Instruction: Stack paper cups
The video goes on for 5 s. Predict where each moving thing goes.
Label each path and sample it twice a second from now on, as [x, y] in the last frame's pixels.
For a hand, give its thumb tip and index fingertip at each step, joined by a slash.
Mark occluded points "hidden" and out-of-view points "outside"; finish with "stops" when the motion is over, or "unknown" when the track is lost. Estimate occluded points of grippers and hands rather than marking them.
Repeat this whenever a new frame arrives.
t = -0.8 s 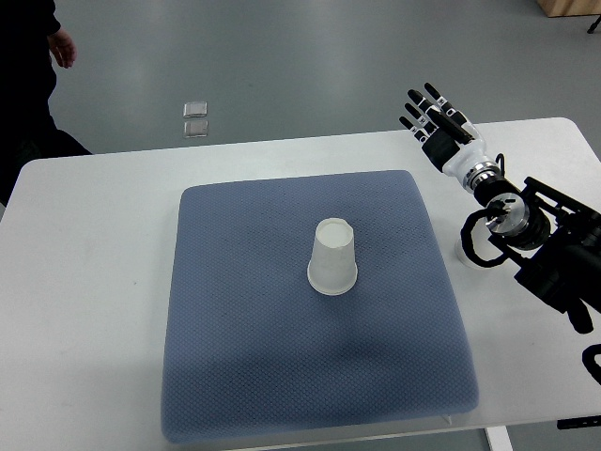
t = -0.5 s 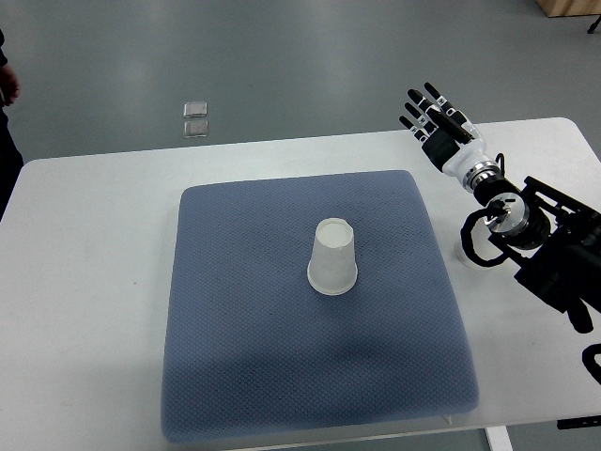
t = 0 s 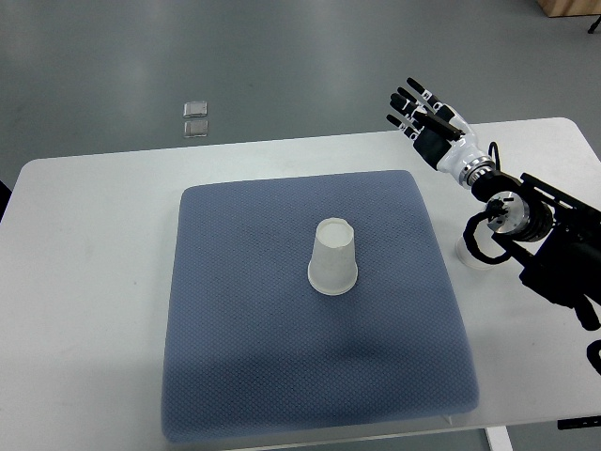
white paper cup: [485, 238] [485, 238] [485, 238] [485, 238] [485, 238] [485, 238] [485, 238] [484, 238] [484, 239] [490, 203] [493, 138]
black and white robot hand: [415, 115]/[409, 80] [439, 137]/[412, 102] [463, 159]/[414, 124] [483, 178]/[425, 141] [499, 192]/[449, 151] [503, 219]/[462, 178] [498, 237]/[463, 195] [499, 243]/[468, 206] [499, 240]/[475, 214] [506, 205]/[484, 180] [513, 139]/[485, 112]

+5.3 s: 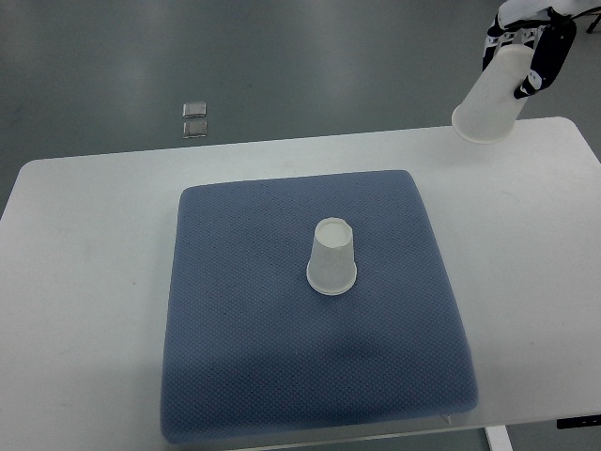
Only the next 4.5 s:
white paper cup: [494, 96] [346, 140] [312, 193] [319, 205] [332, 209] [335, 212] [334, 223] [333, 243] [332, 252] [332, 252]
black and white robot hand: [517, 96]/[485, 69] [365, 139]/[329, 111] [327, 192]/[291, 167] [334, 204]/[299, 180] [347, 208]/[313, 184] [349, 211]/[316, 187] [351, 216]/[315, 189] [350, 217]/[311, 182] [333, 173]/[306, 129] [325, 55]/[342, 10]

